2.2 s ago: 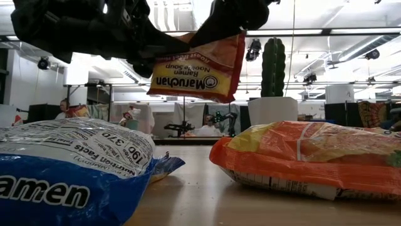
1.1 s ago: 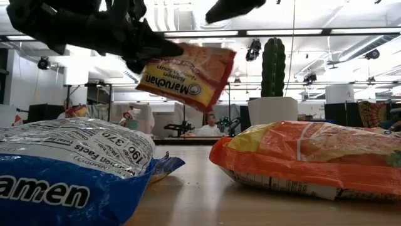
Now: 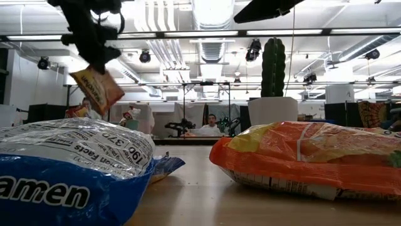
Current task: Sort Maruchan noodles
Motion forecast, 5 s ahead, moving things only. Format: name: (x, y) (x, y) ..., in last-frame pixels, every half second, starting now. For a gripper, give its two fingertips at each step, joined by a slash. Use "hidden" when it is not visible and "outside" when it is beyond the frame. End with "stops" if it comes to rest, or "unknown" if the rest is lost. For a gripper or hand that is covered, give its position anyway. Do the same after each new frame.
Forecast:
red and yellow roast beef ramen packet: (98, 90) (92, 109) (92, 121) stops
robot's left gripper: (102, 72)/(102, 72) (97, 97)/(97, 97) (96, 108)/(96, 108) (94, 113)/(95, 115) (96, 95)/(101, 99) (121, 77)/(123, 77) (85, 108)/(79, 108) (88, 131)/(87, 131) (127, 117)/(127, 117) (109, 127)/(109, 127) (159, 107)/(159, 107)
robot's right gripper: (234, 21)/(236, 22) (236, 35)/(238, 34) (237, 39)/(239, 38) (237, 39)/(239, 38) (239, 43)/(243, 44) (249, 57)/(250, 68) (254, 71)/(255, 84) (250, 19)/(251, 20) (247, 40)/(247, 40) (245, 67)/(245, 67) (245, 84)/(245, 84)

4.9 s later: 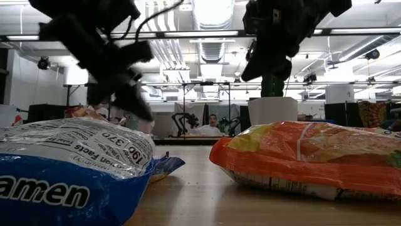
blue and yellow soy sauce ramen packet: hidden hidden hidden (148, 146) (148, 146) (148, 145) (147, 145) (147, 144) (150, 143) (154, 141) (157, 141)
robot's left gripper: (150, 119)/(150, 119) (126, 103)/(126, 103) (99, 134)/(99, 134) (151, 120)/(151, 120) (116, 117)/(116, 117) (109, 137)/(109, 137) (111, 133)/(111, 133) (112, 145)/(112, 145) (117, 154)/(117, 154) (122, 152)/(122, 152) (128, 148)/(128, 148)
robot's right gripper: (244, 79)/(244, 79) (251, 101)/(251, 101) (246, 104)/(249, 108) (230, 102)/(239, 110) (198, 117)/(213, 130) (178, 124)/(196, 142) (161, 115)/(179, 135) (161, 116)/(180, 136) (159, 135)/(178, 154) (152, 124)/(168, 145) (154, 127)/(166, 141)

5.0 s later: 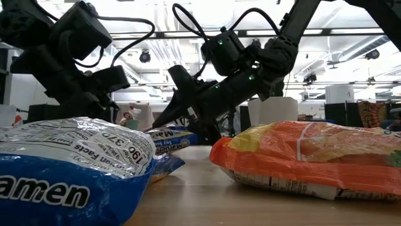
blue and yellow soy sauce ramen packet: (157, 141) (157, 134) (157, 128) (157, 124) (157, 124) (158, 124) (144, 102) (110, 45) (38, 29) (2, 61) (3, 79)
robot's left gripper: (128, 148)/(128, 148) (128, 137)/(127, 137) (144, 64)/(144, 64) (146, 85)/(143, 78) (149, 119)/(149, 118) (148, 120)/(148, 119) (151, 107)/(151, 107) (124, 45)/(124, 45) outside outside outside
robot's right gripper: (154, 127)/(166, 141) (157, 128)/(160, 130) (153, 111)/(153, 111) (158, 114)/(158, 114) (158, 115)/(158, 115) (157, 115)/(160, 115) (180, 93)/(184, 95) (222, 54)/(222, 60) (225, 44)/(224, 50) (225, 44)/(224, 50) (223, 41)/(222, 47)

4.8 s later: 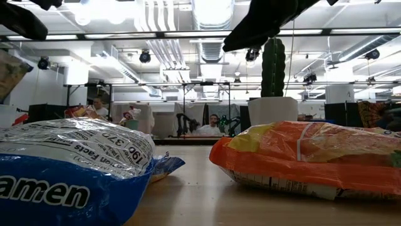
orange ramen packet: hidden hidden hidden hidden hidden hidden hidden hidden (306, 111) (362, 35) hidden
robot's left gripper: outside outside outside outside (134, 35)/(132, 35) (139, 30)/(136, 30) (142, 26)/(139, 25) (145, 19)/(143, 18) stops
robot's right gripper: (225, 44)/(223, 50) (223, 41)/(222, 47) (223, 41)/(222, 48) (259, 56)/(261, 73) (350, 113)/(356, 111) (354, 138)/(361, 129) (357, 154)/(358, 144) (353, 147)/(353, 146) (313, 110)/(313, 110) outside outside

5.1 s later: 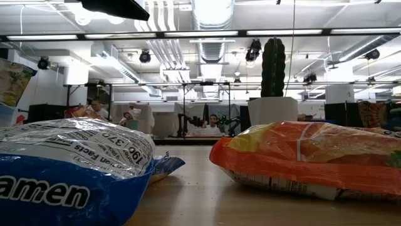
robot's left gripper: (146, 18)/(144, 17) (146, 18)/(144, 17) (147, 15)/(145, 14) (148, 14)/(146, 13) (149, 12)/(147, 11) (149, 10)/(148, 10) (150, 10)/(148, 9) (150, 10)/(148, 9) (150, 9)/(149, 8) (162, 23)/(161, 22) (198, 85)/(198, 85)
robot's right gripper: outside outside outside outside outside outside outside (367, 138)/(367, 138) (247, 125)/(247, 125) (250, 97)/(250, 97) (258, 114)/(260, 116)

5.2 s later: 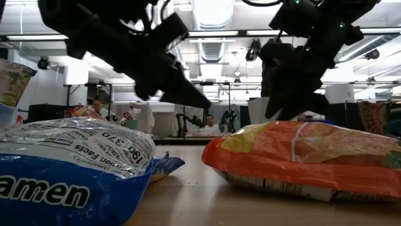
orange ramen packet: hidden hidden hidden hidden hidden (261, 138) (268, 115) (309, 72) (360, 48) hidden hidden
robot's left gripper: (206, 101)/(207, 102) (226, 120)/(227, 121) (225, 143)/(226, 144) (222, 147)/(223, 148) (222, 147)/(223, 149) (222, 147)/(223, 149) (215, 120)/(215, 121) (200, 45)/(200, 45) stops
robot's right gripper: (268, 118)/(275, 125) (279, 124)/(295, 139) (269, 129)/(286, 146) (261, 124)/(277, 142) (247, 134)/(264, 154) (238, 131)/(246, 146) (246, 119)/(246, 121) (287, 63)/(287, 65) (400, 28)/(396, 30) outside outside

